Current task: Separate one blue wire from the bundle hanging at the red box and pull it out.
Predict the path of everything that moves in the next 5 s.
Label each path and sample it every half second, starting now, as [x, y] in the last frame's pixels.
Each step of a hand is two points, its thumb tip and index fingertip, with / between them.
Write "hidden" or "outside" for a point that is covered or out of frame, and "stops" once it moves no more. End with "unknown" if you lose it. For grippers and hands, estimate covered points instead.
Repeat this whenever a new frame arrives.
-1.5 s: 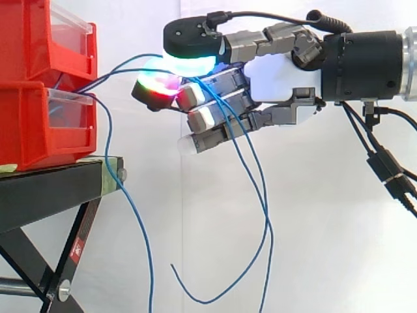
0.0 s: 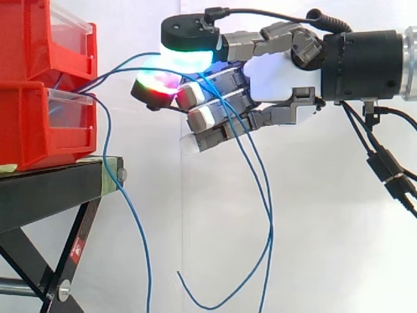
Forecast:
blue wire: [233, 130] [230, 130] [229, 130] [231, 128] [242, 127] [242, 123] [231, 120] [223, 122] [215, 123] [218, 124] [214, 125]
blue wire: [261, 162] [263, 158] [265, 149] [272, 152] [279, 154] [275, 156] [250, 160] [218, 170] [185, 181] [182, 181] [173, 183]
five-fingered robot hand: [172, 63]/[158, 66] [173, 67]/[159, 67] [175, 68]/[159, 68] [171, 43]/[161, 66] [169, 39]/[164, 62] [167, 40]/[164, 58] [167, 38]/[163, 54] stops

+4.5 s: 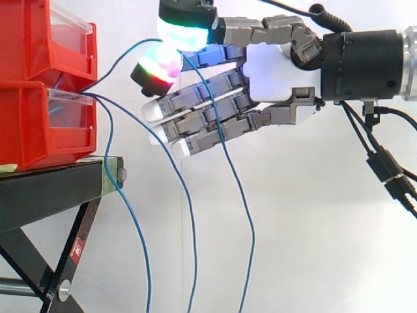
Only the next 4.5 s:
blue wire: [218, 124] [214, 125] [235, 124] [250, 128] [256, 145] [259, 152] [270, 147] [276, 133] [273, 122] [272, 118]
blue wire: [182, 181] [173, 183] [175, 183] [176, 183] [173, 184] [176, 184] [172, 185] stops
five-fingered robot hand: [167, 37]/[162, 52] [167, 38]/[163, 53] [167, 40]/[164, 54] [172, 57]/[169, 71] [186, 106]/[185, 118] [207, 128]/[205, 138] [247, 134]/[243, 143] [238, 109]/[232, 120] [231, 93]/[225, 106] [229, 87]/[223, 100]

